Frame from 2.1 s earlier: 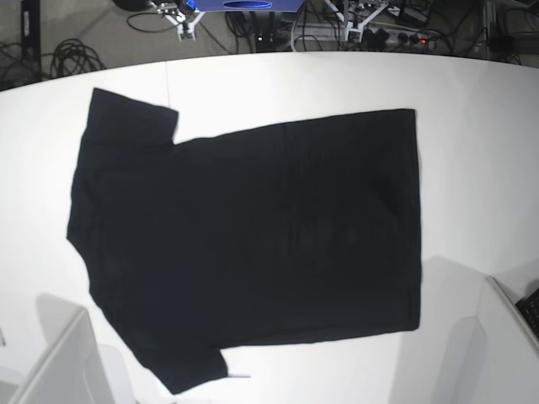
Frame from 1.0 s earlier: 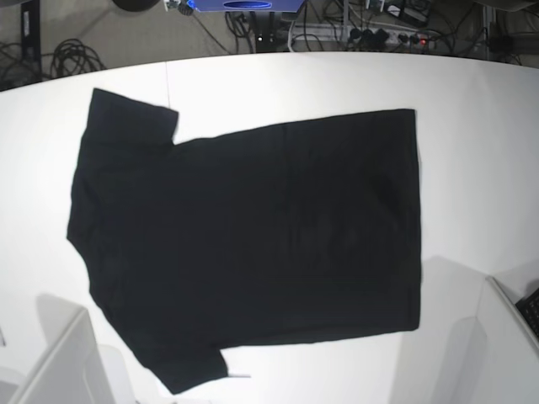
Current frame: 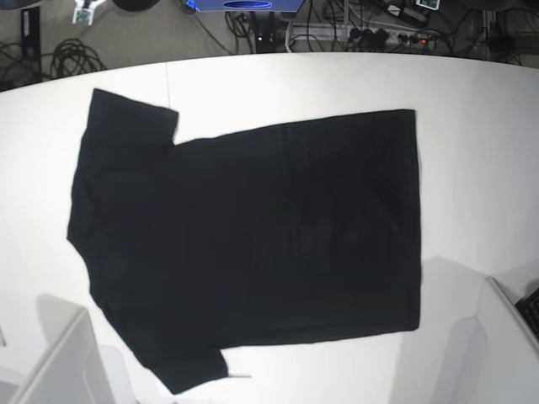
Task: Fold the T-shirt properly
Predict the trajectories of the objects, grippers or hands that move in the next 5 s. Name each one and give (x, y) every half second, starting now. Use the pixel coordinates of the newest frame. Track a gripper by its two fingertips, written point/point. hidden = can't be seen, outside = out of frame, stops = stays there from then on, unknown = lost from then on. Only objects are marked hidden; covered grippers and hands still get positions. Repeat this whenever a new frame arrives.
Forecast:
robot's left gripper: (419, 11)/(419, 11) (440, 67)/(440, 67) (467, 89)/(464, 89) (475, 99)/(454, 103) (474, 104)/(456, 113) (464, 111)/(445, 115) (463, 111)/(444, 116) (464, 112)/(442, 119) (427, 116)/(395, 125) (407, 132)/(380, 141) (392, 128)/(392, 128)
robot's right gripper: (95, 2)/(95, 2) (76, 99)/(76, 99) (63, 107)/(63, 107) (89, 133)/(64, 133) (103, 134)/(84, 126) (92, 134)/(73, 126) (113, 137)/(94, 131) (105, 132)/(104, 132) stops

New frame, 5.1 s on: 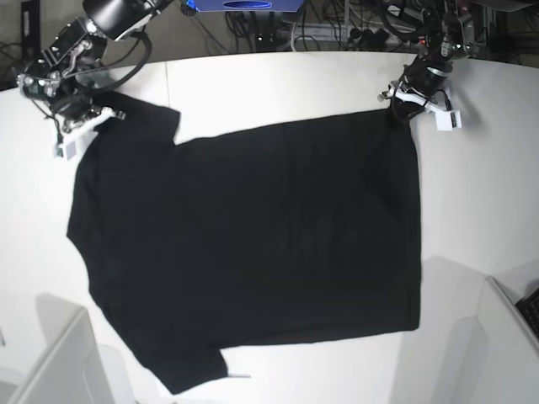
black T-shirt: (243, 237) (247, 194) (247, 186) (247, 194) (248, 204) (249, 214) stops
robot's left gripper: (394, 126)/(393, 127) (422, 102)/(422, 102) (421, 110)/(420, 110) (418, 111)/(417, 111) (418, 137)/(418, 137) (427, 153)/(426, 153) (428, 157)/(427, 157) (424, 169)/(424, 169) (425, 171)/(425, 171) (428, 166)/(421, 170) (442, 178)/(411, 190)
robot's right gripper: (104, 130)/(104, 129) (93, 82)/(92, 81) (95, 104)/(94, 104) (89, 133)/(88, 132) (93, 164)/(92, 164) (114, 192)/(113, 192) (119, 204)/(119, 204) (120, 217)/(120, 216) (125, 215)/(124, 215) (133, 217)/(116, 212) (86, 214)/(71, 207)

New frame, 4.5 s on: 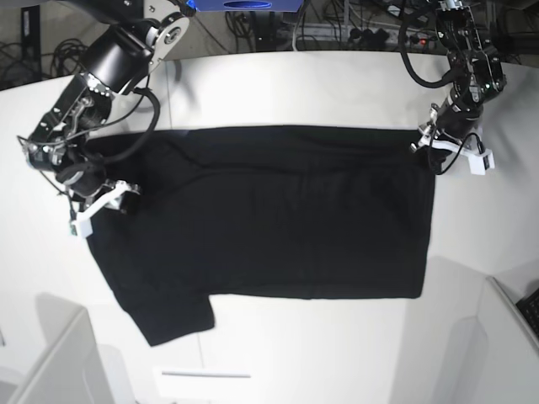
black T-shirt: (249, 217) (249, 217) (249, 217) (249, 217) (250, 217) (255, 204) (262, 177) (264, 161) (264, 156) (260, 154) (255, 152)
robot's left gripper: (428, 166)/(421, 170) (442, 178)/(411, 190) (463, 124)/(438, 142) (453, 138)/(431, 155) (438, 145)/(423, 155) (444, 139)/(443, 139) (459, 103)/(458, 104) (457, 97)/(455, 97) (471, 83)/(445, 95) (517, 91)/(489, 109) (415, 138)/(415, 138)
robot's right gripper: (133, 217)/(116, 212) (86, 214)/(71, 207) (77, 152)/(64, 140) (88, 155)/(78, 142) (90, 168)/(81, 155) (92, 148)/(91, 147) (94, 121)/(93, 120) (92, 106)/(91, 106) (99, 104)/(84, 95) (74, 94)/(59, 84) (84, 98)/(69, 89)

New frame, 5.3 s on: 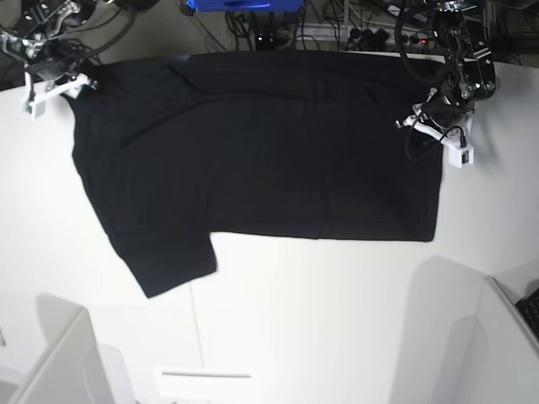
black T-shirt: (255, 152) (261, 154) (286, 147) (292, 147) stops
robot's left gripper: (413, 143)/(413, 143) (425, 147)/(425, 147) (456, 126)/(455, 126) (459, 143)/(459, 143) (462, 153)/(462, 153) (467, 170)/(467, 170) (470, 170)/(464, 171) (495, 165)/(489, 166) (493, 161)/(488, 162) (494, 161)/(488, 163) (518, 187)/(491, 200)
robot's right gripper: (82, 99)/(65, 88) (54, 109)/(35, 99) (98, 190)/(75, 187) (154, 236)/(137, 236) (158, 262)/(132, 253) (163, 284)/(142, 275) (163, 288)/(141, 272) (173, 284)/(149, 269) (186, 280)/(161, 267) (184, 273)/(171, 268) (177, 266)/(177, 266)

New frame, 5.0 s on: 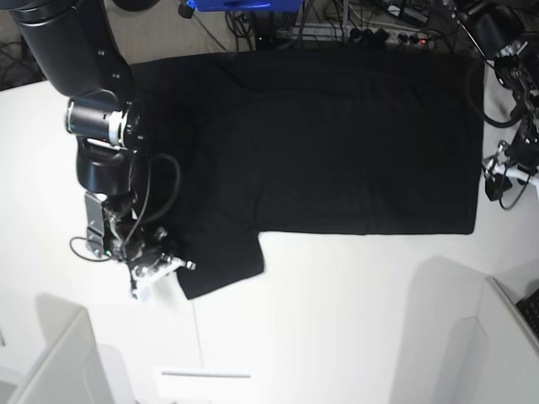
black T-shirt: (291, 149) (291, 149) (291, 149) (291, 149) (291, 150) (291, 148) (290, 143) (289, 131) (287, 119) (286, 113) (285, 109)
robot's left gripper: (518, 187)/(491, 200) (497, 216)/(470, 226) (480, 233)/(452, 241) (464, 234)/(463, 235) (461, 236)/(459, 236) (468, 234)/(467, 234) (465, 214)/(464, 215) (470, 187)/(469, 187) (467, 176)/(466, 176) (476, 162)/(475, 162) (475, 153)/(473, 152)
robot's right gripper: (177, 266)/(177, 266) (179, 266)/(178, 266) (179, 265)/(179, 265) (178, 265)/(178, 264) (163, 269)/(163, 269) (152, 267)/(151, 267) (145, 239)/(145, 239) (139, 219)/(138, 219) (117, 190)/(117, 190) (132, 171)/(131, 171) (125, 148)/(124, 148)

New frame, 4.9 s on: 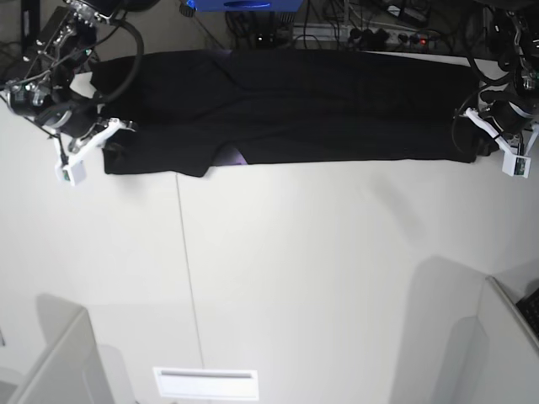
black T-shirt: (285, 109) (285, 108) (285, 107) (285, 107) (285, 107) (283, 111) (276, 132) (267, 162) (262, 181) stops
robot's left gripper: (475, 154)/(474, 154) (473, 138)/(471, 138) (471, 127)/(470, 127) (488, 125)/(470, 121) (491, 131)/(470, 130) (455, 124)/(455, 124) (438, 145)/(438, 145) (416, 173)/(416, 173) (416, 187)/(416, 187) (463, 193)/(462, 193) (500, 165)/(499, 165)
robot's right gripper: (123, 152)/(122, 152) (123, 136)/(122, 136) (124, 125)/(124, 125) (138, 127)/(111, 121) (125, 142)/(113, 140) (139, 127)/(139, 127) (118, 158)/(118, 158) (111, 212)/(111, 212) (106, 219)/(106, 219) (106, 251)/(105, 251) (122, 237)/(108, 238)

